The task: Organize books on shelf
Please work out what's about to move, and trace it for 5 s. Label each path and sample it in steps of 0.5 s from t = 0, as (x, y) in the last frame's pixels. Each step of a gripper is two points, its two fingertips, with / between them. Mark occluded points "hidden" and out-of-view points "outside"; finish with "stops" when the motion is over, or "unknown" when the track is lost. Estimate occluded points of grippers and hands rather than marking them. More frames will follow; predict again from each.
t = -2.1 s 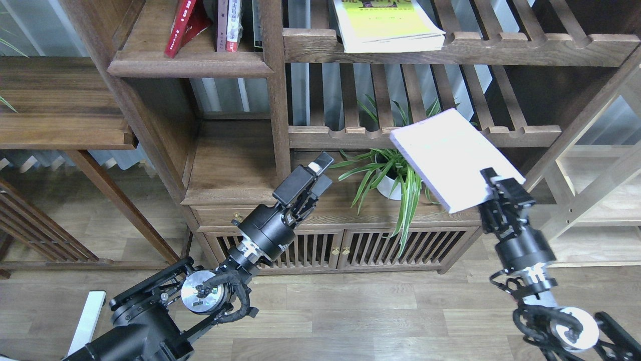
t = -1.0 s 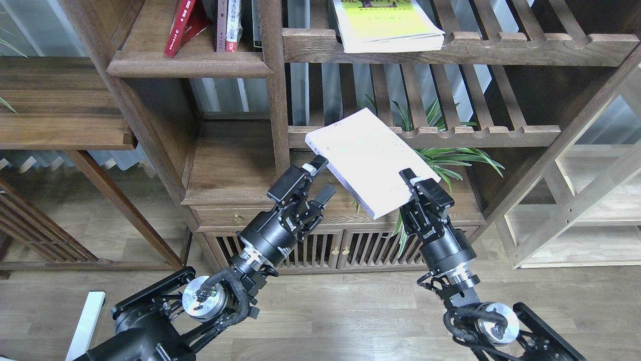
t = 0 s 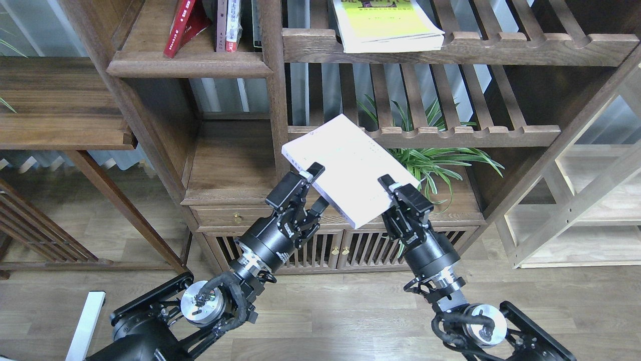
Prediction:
white book with lavender spine: (351, 169) (339, 177) (331, 182) (330, 180) (329, 174) (329, 168) (327, 163) (319, 160) (303, 152) (280, 142) (221, 77)
robot's left gripper: (313, 170)/(351, 194) (308, 164)/(346, 187) (325, 169)/(359, 197) (317, 167)/(349, 190) (333, 169)/(350, 181) (338, 172)/(342, 175) (337, 170)/(338, 171) (327, 173)/(328, 174) (310, 167)/(311, 168) (291, 168)/(292, 170) (232, 106)/(233, 108)
robot's right gripper: (377, 180)/(376, 180) (366, 186)/(365, 187) (356, 193)/(355, 194) (355, 194)/(354, 194) (354, 193)/(353, 194) (356, 186)/(349, 190) (371, 175)/(349, 188) (395, 156)/(366, 170) (437, 153)/(398, 169) (472, 174)/(433, 190) (486, 181)/(447, 197)

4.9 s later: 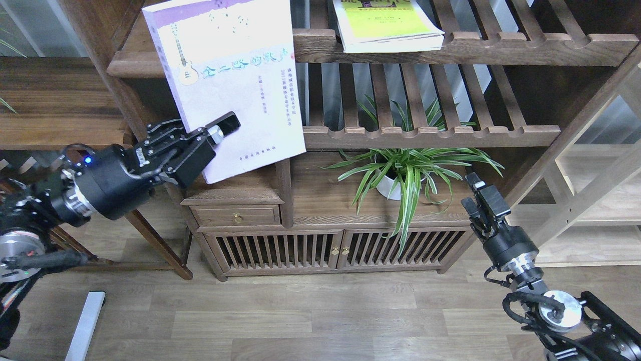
white book with lavender spine: (229, 82) (152, 36) (96, 12) (68, 4) (76, 2) (110, 3) (120, 2) (126, 2) (132, 2) (135, 2) (148, 20)
robot's left gripper: (240, 113)/(241, 115) (161, 47)/(162, 49) outside outside outside outside outside outside outside outside outside
robot's right gripper: (485, 182)/(447, 197) (488, 186)/(449, 201) (488, 189)/(450, 205) (488, 184)/(450, 200) (485, 182)/(447, 197) (487, 179)/(449, 195) (492, 178)/(453, 193) (500, 177)/(460, 190) stops

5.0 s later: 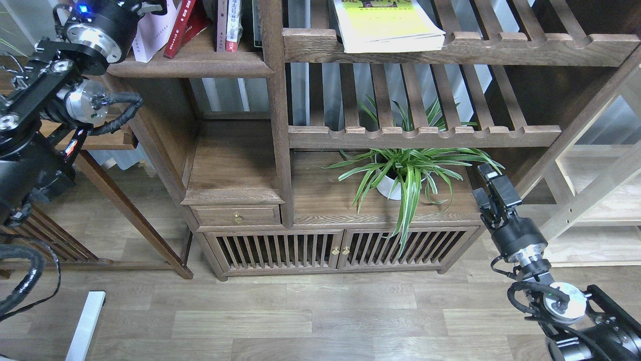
white book with lavender spine: (148, 20) (151, 20) (157, 20) (160, 20) (165, 22) (165, 22) hidden hidden (165, 22) stops
robot's left gripper: outside outside outside outside outside outside outside outside (235, 29)/(278, 75) (244, 76)/(284, 114) (250, 85)/(289, 122)
robot's right gripper: (499, 174)/(459, 187) (500, 173)/(460, 186) (503, 171)/(463, 184) (503, 171)/(463, 184) (505, 170)/(464, 183) (514, 143)/(471, 154) (546, 116)/(499, 120) (554, 104)/(506, 105) (493, 104)/(448, 112) (426, 61)/(381, 74) (408, 60)/(366, 73)

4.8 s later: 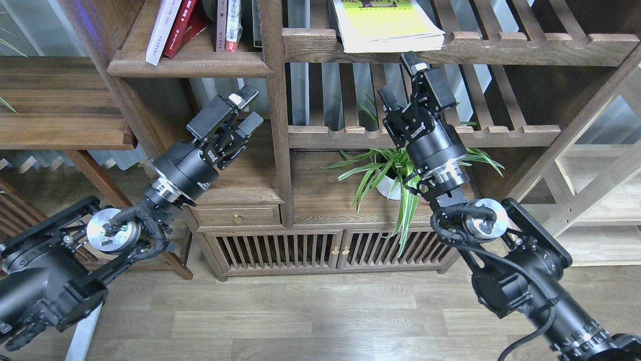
yellow-green book: (385, 14) (385, 14) (385, 14) (385, 14) (385, 14) (386, 13) (392, 9) (412, 0) (441, 2) (452, 9) (478, 17)
robot's left gripper: (245, 85)/(284, 122) (252, 85)/(291, 122) (248, 83)/(288, 120) (246, 81)/(286, 119) (243, 79)/(283, 116) (241, 79)/(282, 115) (241, 78)/(281, 115) (238, 74)/(279, 109) (235, 69)/(277, 104) stops
robot's right gripper: (408, 70)/(366, 82) (406, 53)/(364, 66) (402, 38)/(363, 49) (394, 38)/(366, 45) (394, 40)/(373, 46) (393, 37)/(379, 41) (396, 31)/(394, 31) outside outside (445, 28)/(445, 28) (471, 46)/(471, 46)

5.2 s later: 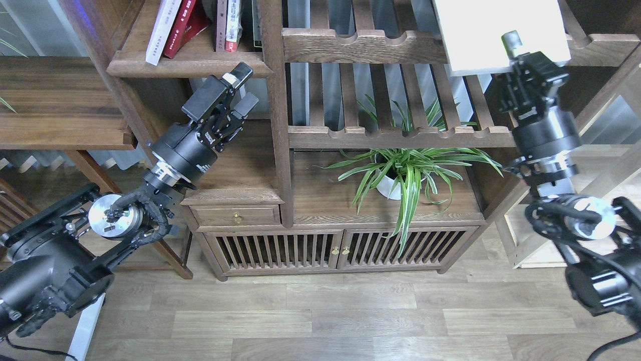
yellow-green book: (499, 20) (547, 42) (560, 79) (529, 129) (503, 160) (480, 144) (418, 146) (378, 148) (348, 151) (333, 140) (332, 137)
robot's left gripper: (238, 65)/(281, 101) (241, 66)/(284, 103) (260, 71)/(301, 109) (295, 110)/(332, 148) (332, 162)/(366, 197) (312, 146)/(347, 172) (308, 141)/(343, 165) (321, 147)/(353, 172) (320, 146)/(351, 173) (319, 141)/(349, 168) (327, 137)/(337, 146)
robot's right gripper: (503, 37)/(503, 37) (556, 67)/(556, 67) (564, 131)/(564, 131) (529, 173)/(529, 173) (510, 178)/(510, 178) (486, 164)/(486, 164) (429, 166)/(429, 166) (387, 167)/(387, 167) (362, 174)/(362, 174) (344, 160)/(344, 160) (342, 161)/(341, 162)

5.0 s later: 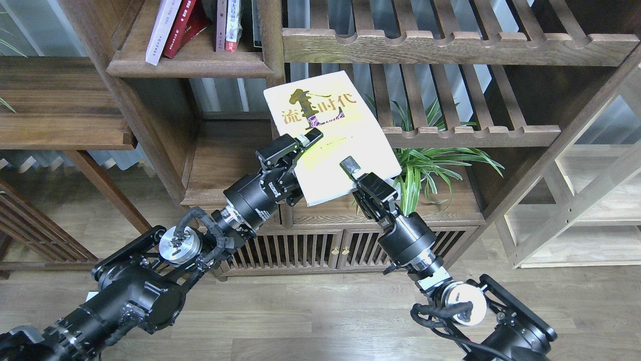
yellow-green book: (332, 137) (330, 139) (329, 142) (327, 140) (309, 150) (268, 161) (194, 93) (119, 44) (91, 22) (85, 11) (80, 0)
robot's left gripper: (327, 137)/(336, 145) (331, 151)/(331, 151) (330, 151)/(330, 151) (334, 155)/(335, 155) (314, 160)/(314, 160) (279, 190)/(279, 190) (219, 127)/(219, 127) (138, 65)/(138, 65) (79, 23)/(79, 23) outside outside
robot's right gripper: (342, 161)/(341, 162) (349, 157)/(346, 159) (384, 135)/(368, 144) (441, 116)/(418, 125) (475, 120)/(449, 129) (498, 109)/(467, 118) (506, 92)/(471, 102) (506, 86)/(472, 96) (500, 86)/(466, 97) (499, 85)/(464, 95) (494, 90)/(459, 101)

